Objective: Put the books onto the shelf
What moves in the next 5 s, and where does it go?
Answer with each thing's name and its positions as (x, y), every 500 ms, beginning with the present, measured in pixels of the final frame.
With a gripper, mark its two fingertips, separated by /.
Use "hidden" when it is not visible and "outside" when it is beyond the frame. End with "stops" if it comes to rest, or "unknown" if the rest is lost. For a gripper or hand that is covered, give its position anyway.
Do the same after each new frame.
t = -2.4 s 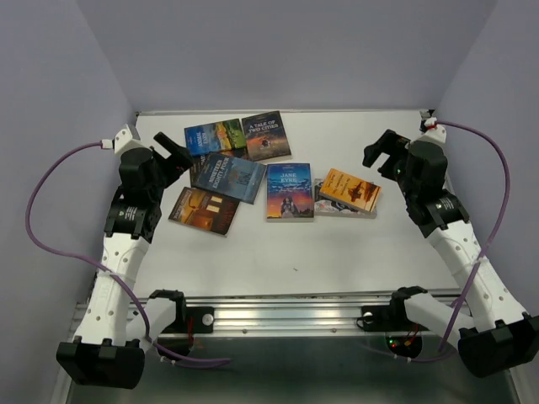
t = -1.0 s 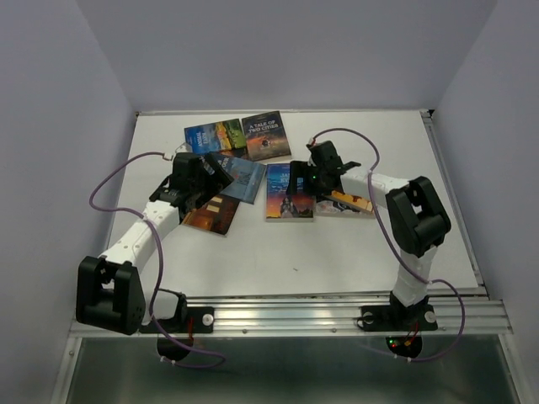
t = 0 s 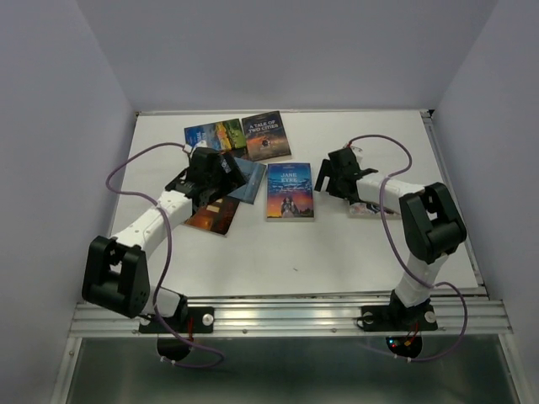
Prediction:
blue Nineteen Eighty-Four book: (230, 177) (230, 177) (230, 177) (230, 177) (230, 177) (230, 177) (230, 177) (231, 178) (233, 182) (231, 185) (231, 189)
robot's left gripper: (224, 192)/(246, 180) (259, 197)/(276, 191) (268, 196)/(280, 194) (274, 195)/(284, 193) (269, 196)/(285, 193) (219, 168)/(243, 153) (204, 188)/(224, 170) (210, 192)/(228, 176) (209, 194)/(227, 179) stops
robot's right gripper: (320, 188)/(345, 195) (307, 180)/(330, 186) (320, 179)/(345, 188) (338, 173)/(363, 184) (332, 175)/(358, 183) (268, 164)/(287, 155) (240, 171)/(256, 160) (242, 179)/(257, 169) (244, 187)/(256, 184) (245, 184)/(249, 185) (248, 186)/(250, 187)

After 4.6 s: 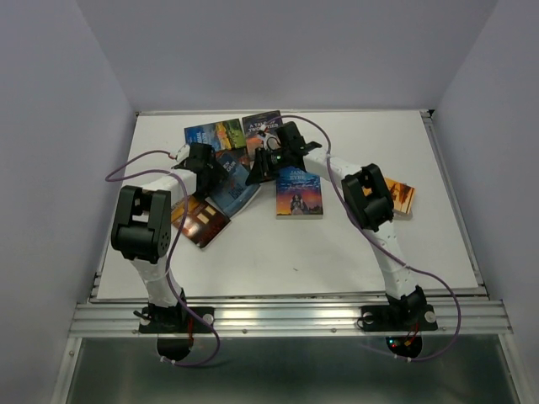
blue Nineteen Eighty-Four book: (231, 186) (231, 189) (254, 156) (294, 161) (297, 175) (297, 180) (298, 182) stops
robot's left gripper: (209, 194)/(225, 179) (203, 188)/(222, 170) (181, 161)/(201, 139) (188, 171)/(210, 153) (191, 170)/(215, 155) (194, 171)/(218, 157) (194, 172)/(218, 158) (193, 176)/(216, 162) (189, 188)/(212, 172) (184, 200)/(205, 182) (186, 194)/(207, 176)
robot's right gripper: (245, 184)/(248, 184) (248, 184)/(251, 185) (267, 161)/(269, 162) (307, 169)/(309, 170) (309, 179)/(312, 180) (308, 188)/(310, 190) (311, 191)/(313, 193) (312, 193)/(319, 197) (314, 192)/(328, 200) (315, 188)/(336, 195) (321, 177)/(344, 181)

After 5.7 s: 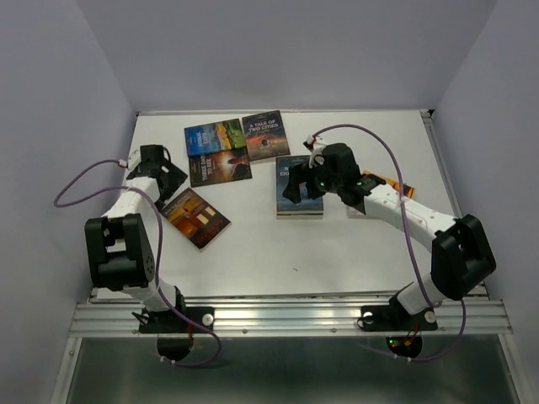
dark Three Days to See book: (220, 167) (220, 167) (220, 167) (219, 167) (219, 167) (207, 171) (202, 175) (203, 175) (205, 176) (207, 178) (211, 179)
brown book with lit doorway cover: (196, 218) (196, 218) (196, 218) (196, 218) (196, 218) (190, 223) (186, 226) stops
robot's left gripper: (165, 202)/(182, 182) (162, 169)/(179, 152) (189, 173)/(207, 163) (193, 173)/(204, 169) (191, 174)/(202, 169) (167, 178)/(180, 168) (167, 188)/(179, 177) (173, 184)/(183, 175) (175, 179)/(185, 172) (182, 180)/(192, 173) (185, 182)/(194, 175)
robot's right gripper: (283, 193)/(305, 185) (284, 195)/(306, 188) (273, 170)/(297, 165) (247, 164)/(268, 159) (228, 173)/(248, 169) (197, 218)/(214, 205) (208, 196)/(229, 185) (218, 168)/(238, 159) (214, 177)/(229, 169) (224, 182)/(232, 180) (226, 180)/(231, 180)

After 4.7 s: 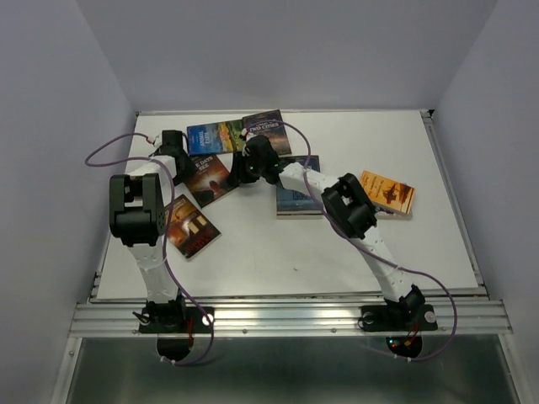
dark Three Days to See book: (208, 178) (212, 180) (214, 180) (217, 180) (223, 178) (227, 167) (227, 164) (224, 166) (254, 157) (285, 147) (301, 167)
robot's left gripper: (184, 181)/(194, 174) (186, 182)/(196, 176) (189, 183)/(199, 176) (193, 185)/(203, 177) (203, 180)/(211, 173) (228, 178)/(234, 172) (230, 180)/(233, 177) (227, 180)/(229, 179) (232, 157)/(234, 157) (284, 159)/(285, 159) (301, 183)/(302, 182)
robot's right gripper: (225, 181)/(232, 180) (219, 174)/(224, 174) (222, 177)/(229, 177) (236, 185)/(241, 185) (241, 186)/(245, 186) (243, 184)/(247, 184) (243, 184)/(247, 183) (238, 185)/(249, 183) (252, 151)/(277, 149) (333, 149)/(359, 158) (339, 145)/(365, 154)

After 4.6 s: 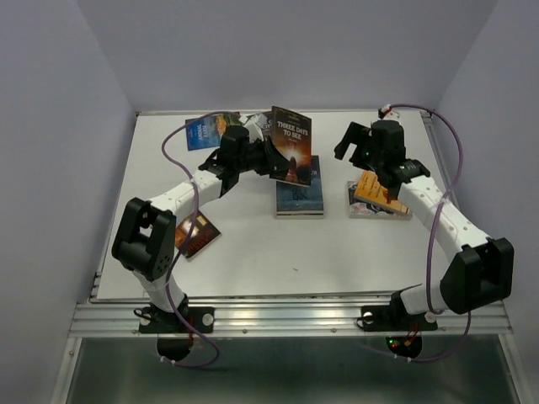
dark Three Days to See book: (291, 146) (304, 173) (303, 176) (301, 178) stops
robot's left gripper: (289, 164)/(290, 163) (302, 187)/(303, 186) (293, 190)/(305, 185) (282, 189)/(304, 183) (268, 185)/(293, 179) (249, 170)/(272, 161) (248, 169)/(271, 160) (249, 169)/(271, 160) (248, 169)/(271, 160) (248, 169)/(271, 160) (245, 167)/(267, 158)
robot's right gripper: (337, 148)/(363, 157) (339, 145)/(365, 154) (340, 144)/(366, 154) (340, 144)/(366, 154) (334, 159)/(360, 166) (329, 161)/(355, 161) (331, 160)/(356, 156) (322, 162)/(344, 157) (324, 161)/(347, 156) (327, 132)/(352, 130) (308, 145)/(332, 143)

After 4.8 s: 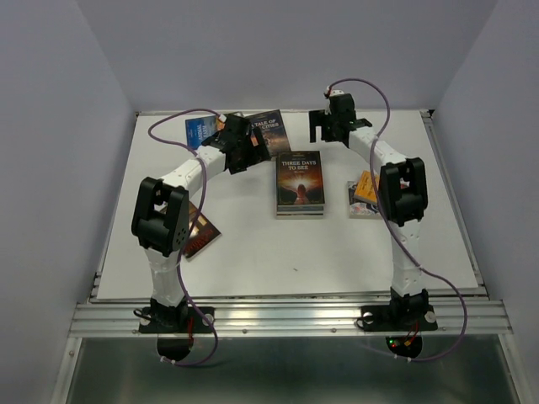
A Tale of Two Cities book: (266, 136) (266, 136) (266, 136) (266, 136) (265, 136) (259, 139) (248, 146) (235, 167) (234, 173) (240, 173) (248, 167)
blue and green Animal Farm book: (215, 130) (215, 130) (215, 130) (215, 130) (214, 130) (207, 133) (192, 138) (180, 142) stops
robot's left gripper: (246, 168)/(269, 158) (244, 169)/(267, 159) (243, 169)/(266, 160) (240, 168)/(262, 159) (218, 164)/(240, 151) (210, 171)/(232, 158) (190, 177)/(211, 162) (203, 180)/(221, 165) (212, 183)/(226, 168) (221, 182)/(230, 170) (227, 162)/(234, 152)
robot's right gripper: (313, 136)/(337, 134) (306, 148)/(329, 146) (305, 150)/(329, 148) (301, 143)/(325, 141) (279, 130)/(300, 129) (260, 139)/(274, 136) (254, 146)/(265, 139) (237, 169)/(249, 160) (238, 174)/(250, 168) (245, 172)/(255, 167) (249, 169)/(258, 166)

